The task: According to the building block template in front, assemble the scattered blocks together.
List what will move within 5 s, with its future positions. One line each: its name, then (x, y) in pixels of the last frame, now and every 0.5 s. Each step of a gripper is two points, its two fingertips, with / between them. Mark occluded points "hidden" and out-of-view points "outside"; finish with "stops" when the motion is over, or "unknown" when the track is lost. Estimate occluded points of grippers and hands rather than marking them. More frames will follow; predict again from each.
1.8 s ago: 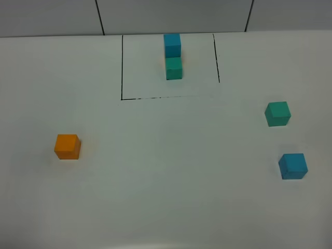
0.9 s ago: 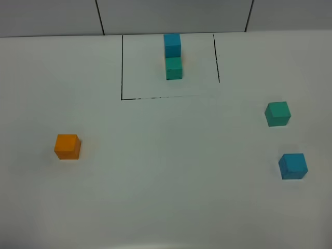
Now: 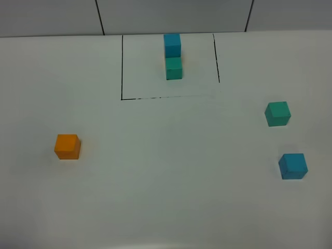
orange cube: (67, 147) (67, 147) (67, 147) (67, 147) (67, 147) (67, 147) (67, 147) (67, 147) (67, 144) (80, 126) (114, 106)
left gripper: outside outside outside outside (54, 131)/(100, 136) (43, 141)/(88, 144) (36, 149)/(80, 150) (46, 149)/(81, 150) (51, 145)/(75, 147) (69, 123)/(89, 130) (107, 102)/(120, 113)

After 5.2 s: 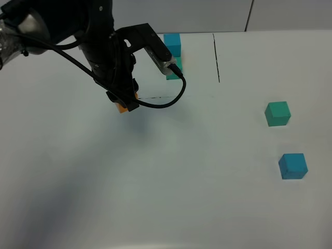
orange cube: (127, 101) (154, 109) (167, 114) (174, 117) (178, 116) stops
left gripper: (122, 97)/(133, 108) (151, 103)/(155, 121) (165, 109)/(168, 128) (172, 112)/(175, 131) (176, 112)/(178, 133) (177, 112)/(178, 133) (177, 107)/(176, 136) (171, 90)/(165, 117) (164, 71)/(153, 91) (121, 50)/(127, 68) (34, 49)/(69, 63)

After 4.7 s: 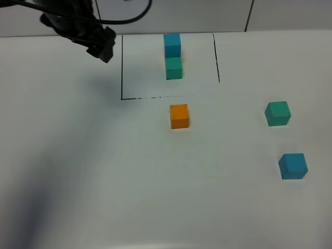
left gripper: (74, 39)/(106, 60) (3, 57)/(40, 66) outside outside outside outside outside outside outside outside outside

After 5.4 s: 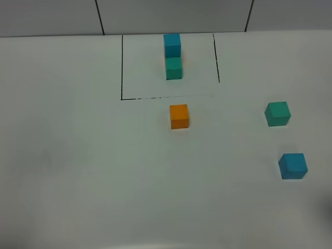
green cube: (278, 114) (278, 114) (278, 114) (278, 114) (278, 114) (278, 114) (279, 114) (258, 115) (223, 115) (206, 114) (203, 114)
right gripper: outside (314, 156)/(331, 157) (302, 144)/(331, 144) (287, 130)/(330, 129) (268, 119)/(317, 115) (257, 116)/(302, 111) (265, 117)/(296, 113) (252, 124)/(265, 112) (224, 126)/(225, 108) (211, 125)/(208, 107) (208, 126)/(205, 108)

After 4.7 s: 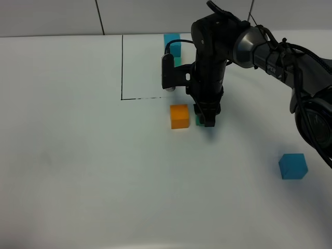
green cube: (205, 114) (202, 114) (199, 115) stops
right gripper: (210, 126)/(207, 107) (207, 127)/(204, 108) (204, 128)/(201, 109) (201, 130)/(201, 109) (199, 131)/(203, 107) (221, 125)/(238, 106) (265, 147)/(311, 135) (270, 164)/(314, 161) (271, 166)/(313, 164) (271, 169)/(312, 166) (279, 168)/(311, 164)

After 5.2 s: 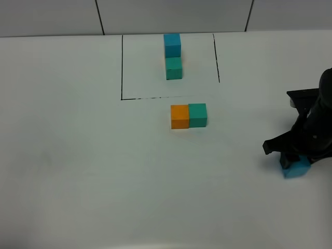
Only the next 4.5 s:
blue cube: (295, 164) (249, 138) (203, 111) (183, 103) (182, 107) stops
right gripper: (285, 168)/(310, 162) (245, 146)/(258, 135) (205, 124)/(207, 107) (189, 118)/(185, 99) (187, 123)/(183, 103) (186, 124)/(183, 104) (185, 124)/(182, 104) (184, 123)/(181, 104) stops

